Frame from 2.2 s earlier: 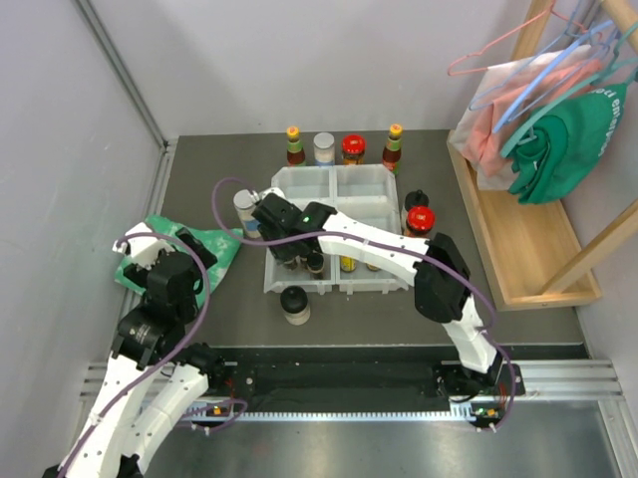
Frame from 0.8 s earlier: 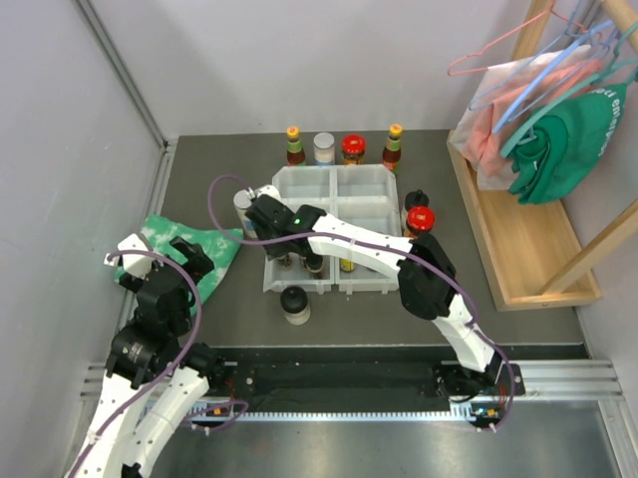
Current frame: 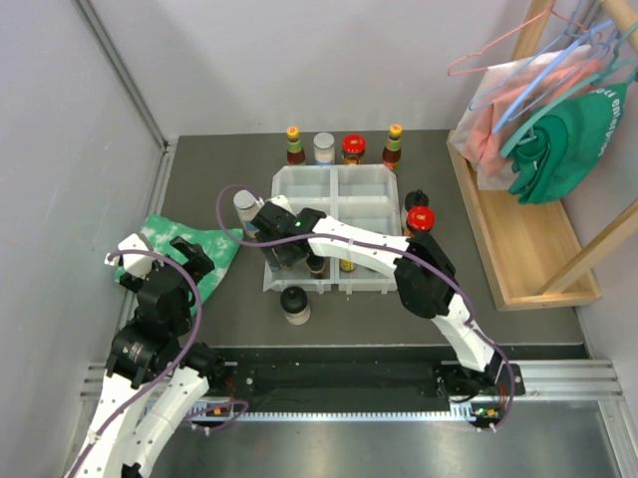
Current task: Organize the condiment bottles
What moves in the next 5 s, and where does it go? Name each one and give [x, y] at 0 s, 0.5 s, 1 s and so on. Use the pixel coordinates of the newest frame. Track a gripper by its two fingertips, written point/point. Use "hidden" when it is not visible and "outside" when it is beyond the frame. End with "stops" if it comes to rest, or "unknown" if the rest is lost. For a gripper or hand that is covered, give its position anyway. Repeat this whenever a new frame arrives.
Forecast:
robot's left gripper: [164, 268]/[197, 245] [164, 268]/[197, 245] [164, 268]/[197, 245] [164, 268]/[197, 245] [164, 268]/[197, 245] [164, 268]/[197, 245] [164, 268]/[197, 245] [164, 268]/[197, 245] [164, 268]/[197, 245] [167, 267]/[200, 245] [234, 243]/[267, 242]
robot's right gripper: [280, 262]/[307, 249] [278, 241]/[306, 228] [306, 227]/[325, 221] [317, 235]/[337, 229] [313, 240]/[331, 233] [317, 244]/[333, 237] [322, 243]/[327, 240] [325, 242]/[331, 239] [318, 236]/[338, 227] [314, 247]/[338, 238] [335, 245]/[361, 243]

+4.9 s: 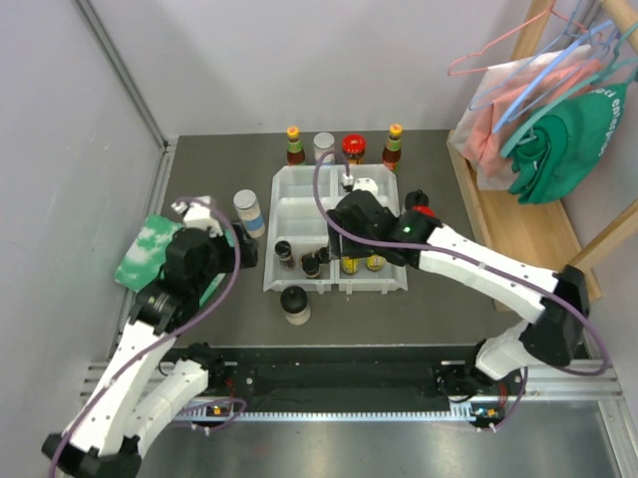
robot's left gripper: [223, 246]/[257, 242] [293, 238]/[325, 250] [308, 243]/[335, 255] [310, 243]/[336, 256] [309, 244]/[333, 257] [315, 247]/[327, 253] [314, 248]/[319, 250] [310, 242]/[326, 249] [307, 244]/[319, 248] [310, 245]/[326, 251] [312, 249]/[325, 253]
robot's right gripper: [330, 248]/[355, 244] [376, 257]/[402, 258] [393, 257]/[420, 261] [398, 261]/[426, 265] stops

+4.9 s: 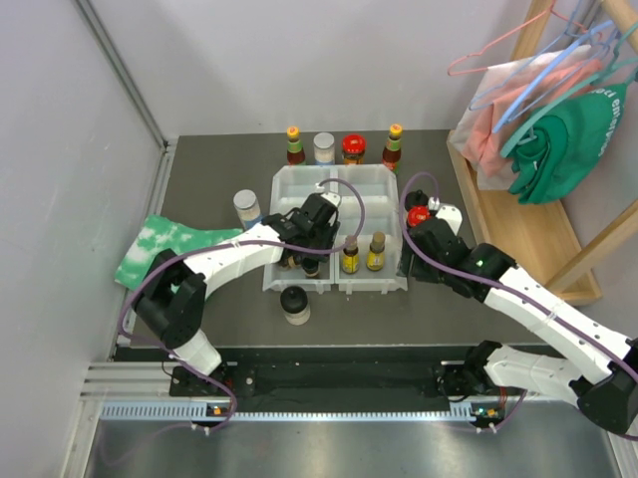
small black-capped spice jar: [287, 260] [283, 258] [279, 257] [277, 255] [275, 254] [276, 255] [276, 255] [272, 254] [260, 252] [245, 265] [232, 285]
small black-capped spice jar: [316, 256] [310, 255] [305, 254] [305, 254] [305, 254] [305, 254] [305, 254] [304, 256] [302, 260] stops
robot's left gripper: [311, 249]/[326, 254] [313, 245]/[316, 245] [302, 240]/[303, 240] [283, 236]/[304, 239] [239, 232]/[266, 226] [248, 246]/[273, 241] [257, 245]/[271, 241] [256, 244]/[272, 241] [251, 234]/[267, 232] [219, 256]/[237, 252] [214, 282]/[229, 275]

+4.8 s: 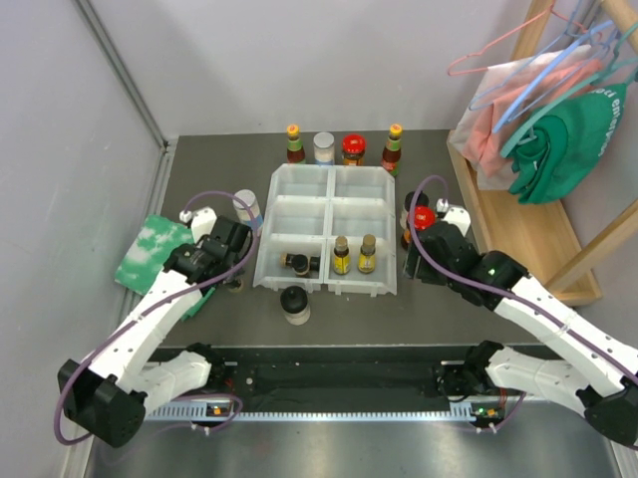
small black-capped spice jar: [300, 265] [300, 265] [300, 265] [300, 265] [309, 266] [313, 268] [313, 267] [305, 266] stops
robot's left gripper: [215, 275]/[231, 268] [214, 287]/[228, 279] [206, 286]/[234, 271] [241, 249]/[271, 245] [272, 255]/[299, 258] [274, 260]/[300, 263] [282, 269]/[295, 270] [286, 258]/[286, 258] [279, 248]/[302, 250] [284, 251]/[309, 252] [269, 237]/[302, 235]
robot's right gripper: [406, 264]/[433, 268] [406, 270]/[433, 273] [406, 271]/[433, 274] [405, 271]/[432, 274] [404, 271]/[431, 274] [404, 271]/[431, 275] [404, 273]/[431, 276] [404, 275]/[431, 278] [403, 275]/[430, 278] [403, 275]/[430, 278] [360, 221]/[388, 208]

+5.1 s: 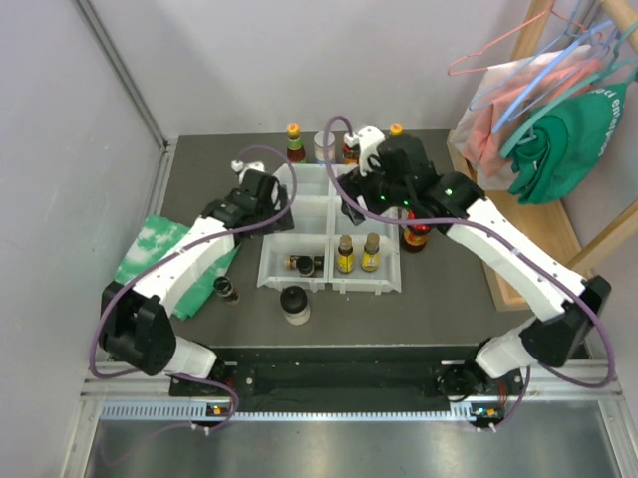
small black-capped spice jar: [305, 263] [305, 263] [305, 263] [305, 263] [304, 262] [303, 260] [303, 259] [306, 251] hidden [311, 216] [317, 222]
robot's left gripper: [252, 230]/[286, 223] [188, 235]/[217, 213] [177, 236]/[201, 209] [177, 240]/[199, 212] [177, 240]/[197, 211] [180, 241]/[200, 211] [179, 241]/[199, 211] [179, 239]/[199, 210] [181, 237]/[203, 208] [186, 232]/[209, 205] [195, 225]/[220, 202]
robot's right gripper: [344, 208]/[370, 190] [308, 221]/[319, 200] [289, 260]/[294, 238] [289, 275]/[294, 256] [289, 275]/[294, 256] [291, 255]/[291, 254] [292, 255]/[293, 253] [290, 242]/[291, 239] [283, 220]/[285, 218] [290, 195]/[290, 195] [291, 199]/[312, 183]

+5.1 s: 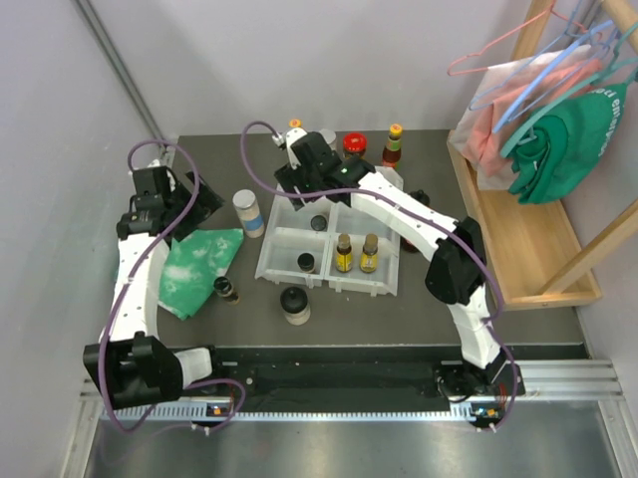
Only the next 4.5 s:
small black-capped spice jar: [318, 223] [318, 223] [318, 223] [318, 223] [319, 223] [320, 217] [322, 209] [319, 231] [316, 245] [314, 249]
robot's right gripper: [294, 199]/[316, 183] [308, 216]/[330, 201] [312, 226]/[333, 212] [318, 224]/[326, 219] [318, 224]/[326, 218] [319, 212]/[328, 206] [317, 206]/[327, 200] [318, 234]/[327, 228] [313, 251]/[321, 245] [307, 247]/[315, 241]

